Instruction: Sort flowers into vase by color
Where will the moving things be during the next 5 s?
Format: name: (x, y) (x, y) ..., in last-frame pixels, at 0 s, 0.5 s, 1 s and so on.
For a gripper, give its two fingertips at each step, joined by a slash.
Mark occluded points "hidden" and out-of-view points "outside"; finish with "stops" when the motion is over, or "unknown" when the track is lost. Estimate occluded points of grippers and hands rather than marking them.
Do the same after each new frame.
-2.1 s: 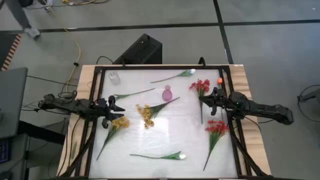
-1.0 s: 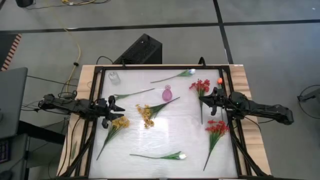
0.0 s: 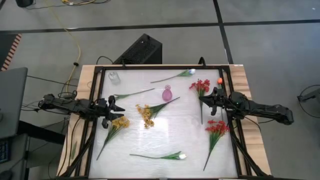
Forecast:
red flower bunch: (201, 93) (201, 93) (201, 93) (201, 93) (201, 93) (201, 93) (200, 93) (198, 91) (185, 78) (173, 66) (164, 58)
robot's left gripper: (125, 111)/(124, 115) (124, 102)/(125, 105) (125, 103)/(125, 104) (130, 101)/(131, 104) (136, 98)/(137, 102) stops
robot's right gripper: (199, 99)/(199, 98) (199, 99)/(199, 98) (199, 96)/(199, 95) (201, 85)/(201, 85) (200, 112)/(201, 112) (199, 106)/(203, 104) (198, 105)/(205, 102) (199, 105)/(201, 104) (188, 90)/(189, 89) (172, 65)/(172, 64) (164, 70)/(164, 70)

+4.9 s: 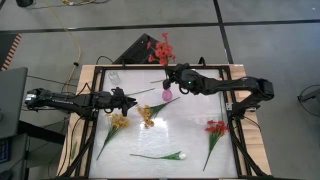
red flower bunch: (163, 56) (166, 65) (169, 74) (172, 83) stops
red flower bunch: (215, 136) (215, 136) (215, 136) (215, 136) (215, 136) (215, 136) (213, 136) (210, 132) (203, 117) (205, 85) (209, 60)
pink glass vase: (167, 93) (169, 94) (171, 94) stops
robot's right gripper: (165, 69)/(165, 69) (165, 74)/(165, 73) (166, 79)/(169, 76) (175, 93)/(180, 88) (196, 126)/(202, 122) (206, 150)/(214, 148) (207, 145)/(215, 145) (207, 140)/(210, 140) (200, 125)/(201, 126) (199, 86)/(200, 86) (197, 65)/(197, 65)

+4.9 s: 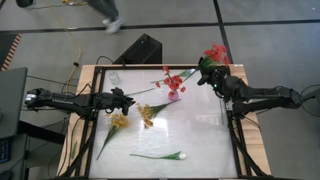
red flower bunch: (211, 60) (200, 60) (195, 62) (191, 66) (191, 66) (186, 71) stops
robot's right gripper: (199, 65)/(199, 65) (190, 66)/(191, 66) (186, 70)/(187, 69) (183, 73)/(183, 73) (183, 73)/(184, 72) (179, 78)/(179, 77) (179, 80)/(181, 78) (185, 92)/(189, 87) (210, 99)/(217, 98) (216, 99)/(224, 98) (215, 99)/(221, 99)

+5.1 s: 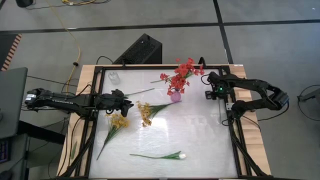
orange tulip: (218, 94) (212, 89) (206, 71) (209, 65) (208, 69) (204, 73) (201, 76) (200, 79) (200, 80) (199, 78) (198, 74)
robot's left gripper: (132, 102)/(134, 105) (132, 102)/(134, 104) (132, 103)/(134, 105) (132, 103)/(134, 105) (134, 104)/(136, 106) (153, 66)/(155, 69) (188, 47)/(190, 50) (186, 61)/(187, 65) (185, 63)/(186, 67) (175, 51)/(176, 55) (158, 70)/(159, 74)
robot's right gripper: (215, 99)/(220, 99) (213, 95)/(213, 95) (206, 80)/(206, 80) (204, 71)/(204, 71) (199, 81)/(199, 81) (197, 83)/(197, 83) (197, 87)/(197, 87) (197, 91)/(197, 91) (197, 91)/(197, 91) (195, 89)/(195, 89) (192, 78)/(192, 78)

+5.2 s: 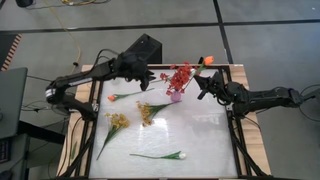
red flower bunch: (174, 84) (174, 84) (171, 85) (166, 85) (166, 85) (165, 85) (163, 85) stops
red flower bunch: (183, 75) (183, 75) (180, 76) (174, 77) (174, 77) (173, 78) stops
orange tulip: (198, 73) (195, 71) (191, 72) (190, 75) (189, 76) (185, 77) (181, 81) (175, 79) (178, 75) (194, 78) (193, 89)
pink glass vase: (175, 96) (175, 96) (172, 96) (168, 97) (168, 97) (167, 97) (166, 98) stops
robot's left gripper: (154, 75)/(155, 78) (149, 87)/(151, 89) (150, 88)/(151, 90) (156, 95)/(157, 98) (163, 95)/(164, 99) (165, 90)/(167, 96) (166, 91)/(168, 97) stops
robot's right gripper: (194, 76)/(194, 75) (192, 73)/(192, 73) (188, 75)/(188, 75) (188, 76)/(188, 76) (186, 78)/(186, 78) (182, 79)/(182, 79) (180, 81)/(180, 81) (174, 85)/(174, 85) (172, 91)/(172, 91) (184, 93)/(185, 92) (185, 98)/(188, 95)

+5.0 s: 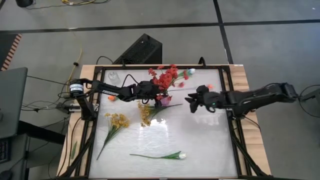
orange tulip: (193, 89) (193, 91) (193, 91) (193, 91) (193, 91) (196, 92) (201, 89) (206, 83) (192, 101) (184, 118) (182, 119)
robot's left gripper: (166, 93)/(167, 96) (166, 94)/(167, 96) (165, 90)/(167, 96) (158, 90)/(160, 100) (143, 83)/(146, 93) (137, 87)/(141, 96) (134, 86)/(139, 95) (142, 99)/(143, 108) (144, 113)/(145, 118) (159, 126)/(162, 127) (163, 131)/(166, 132)
robot's right gripper: (185, 98)/(188, 95) (186, 102)/(191, 100) (188, 97)/(193, 96) (189, 96)/(193, 92) (191, 95)/(193, 90) (193, 95)/(194, 92) (202, 80)/(202, 80) (208, 67)/(208, 67) (186, 106)/(186, 106) (180, 117)/(180, 117) (179, 117)/(179, 117)

